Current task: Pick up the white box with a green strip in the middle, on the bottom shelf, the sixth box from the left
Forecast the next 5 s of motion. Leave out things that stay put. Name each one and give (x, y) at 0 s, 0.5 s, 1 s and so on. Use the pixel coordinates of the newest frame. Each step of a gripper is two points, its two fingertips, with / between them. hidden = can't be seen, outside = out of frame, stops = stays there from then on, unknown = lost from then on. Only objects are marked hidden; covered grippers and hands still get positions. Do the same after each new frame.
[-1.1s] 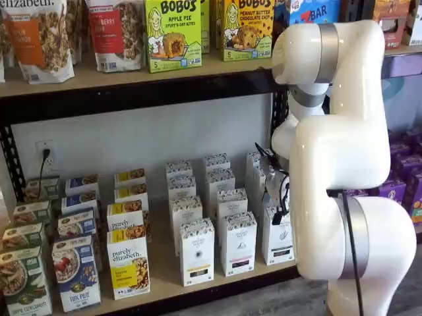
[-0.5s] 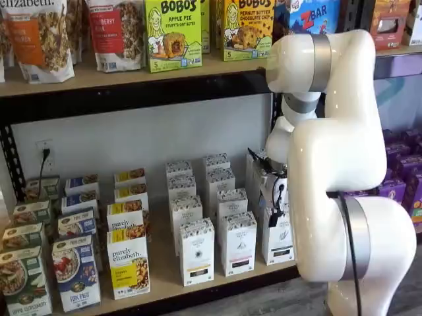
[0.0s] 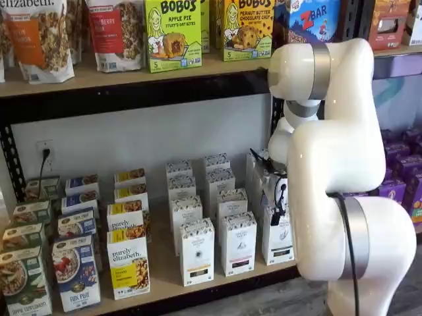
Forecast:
white box with green strip: (279, 235) (279, 235) (279, 235) (279, 235) (279, 235) (279, 235) (279, 236) (280, 240) (280, 245) (277, 244) (276, 240)
robot gripper: (274, 225)/(269, 211) (276, 228)/(270, 214) (278, 231)/(273, 217) (280, 234)/(274, 220) (279, 234)/(275, 223) (278, 234)/(274, 224) (278, 234)/(274, 224) (278, 238)/(274, 228) (277, 242)/(273, 232) (275, 240)/(271, 230) (275, 235)/(271, 224)

